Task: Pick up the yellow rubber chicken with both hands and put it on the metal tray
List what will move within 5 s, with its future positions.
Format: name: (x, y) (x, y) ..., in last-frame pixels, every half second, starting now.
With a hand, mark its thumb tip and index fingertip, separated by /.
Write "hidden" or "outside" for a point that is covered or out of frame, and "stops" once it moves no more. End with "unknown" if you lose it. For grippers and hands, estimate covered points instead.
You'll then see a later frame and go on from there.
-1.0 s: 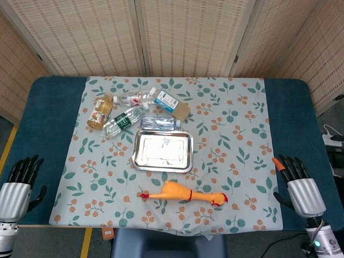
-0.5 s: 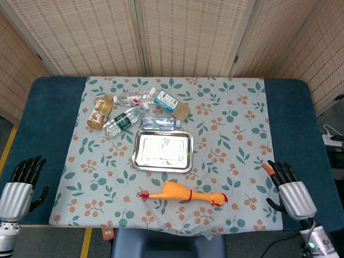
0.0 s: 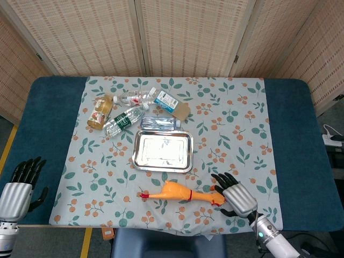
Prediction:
yellow rubber chicken: (184, 193) (184, 193) (182, 193) (176, 188) (162, 190) (156, 187) (147, 183) (142, 184) (144, 184) (145, 186) (150, 187)
left robot hand: (46, 188)/(46, 160) (44, 188)/(42, 160) (50, 190)/(50, 162) (62, 195)/(65, 168) (93, 203)/(98, 174) (107, 203)/(112, 170) (120, 198)/(124, 168) (125, 192)/(130, 160) (127, 191)/(132, 171) (129, 195)/(134, 174) (133, 201)/(139, 171)
right robot hand: (221, 210)/(212, 187) (204, 207)/(197, 188) (200, 201)/(197, 188) (194, 195)/(193, 184) (180, 196)/(179, 185) (173, 193)/(173, 183) (163, 190)/(164, 181) (159, 192)/(160, 182) (161, 190)/(162, 181) (163, 190)/(164, 181) (166, 189)/(167, 180)

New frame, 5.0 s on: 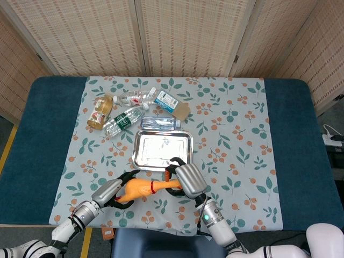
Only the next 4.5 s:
yellow rubber chicken: (150, 187) (149, 185) (149, 184) (150, 183) (153, 175) (157, 160) (161, 152) (164, 154) (167, 155) (167, 156)
left robot hand: (133, 201)/(139, 171) (133, 193)/(139, 174) (132, 192)/(138, 173) (135, 194)/(139, 167) (123, 175)/(121, 141) (105, 164)/(101, 130) (100, 164)/(97, 131) (101, 167)/(100, 135) (98, 170)/(99, 139) (68, 178)/(66, 146)
right robot hand: (166, 189)/(167, 180) (166, 189)/(168, 181) (164, 189)/(167, 181) (166, 188)/(169, 180) (169, 181)/(172, 174) (173, 167)/(176, 161) (175, 162)/(178, 155) (178, 163)/(174, 140) (187, 165)/(180, 131) (231, 185)/(223, 150)

